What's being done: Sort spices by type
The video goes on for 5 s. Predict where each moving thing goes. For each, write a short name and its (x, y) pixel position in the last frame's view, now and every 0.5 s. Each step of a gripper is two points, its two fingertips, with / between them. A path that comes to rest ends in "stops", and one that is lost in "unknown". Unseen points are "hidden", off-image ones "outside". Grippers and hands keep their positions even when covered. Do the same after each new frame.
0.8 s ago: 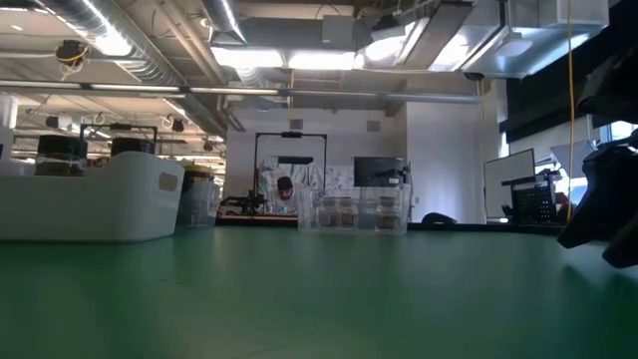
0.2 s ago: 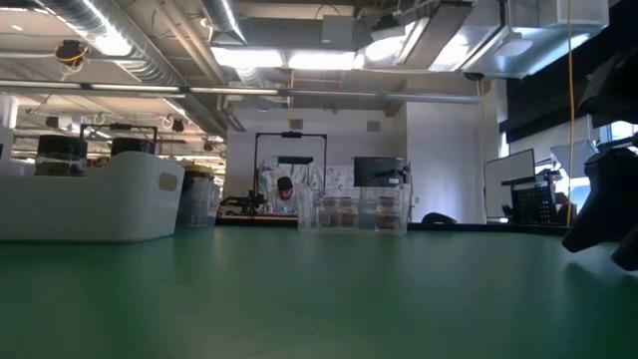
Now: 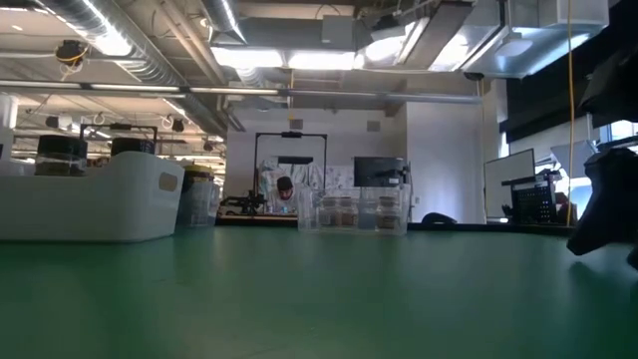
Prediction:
robot's left gripper: outside (142, 61)/(136, 47) (225, 69)/(225, 69) (214, 58)/(214, 58) (193, 99)/(193, 99) (173, 113)/(173, 113) (161, 102)/(161, 102) (160, 88)/(159, 88) (151, 78)/(151, 78) stops
robot's right gripper: (629, 270)/(576, 255) (600, 177)/(552, 182) (518, 159)/(501, 162) (483, 124)/(477, 128) (460, 115)/(457, 119) (460, 134)/(459, 138) (480, 136)/(479, 140) (487, 130)/(486, 134) stops

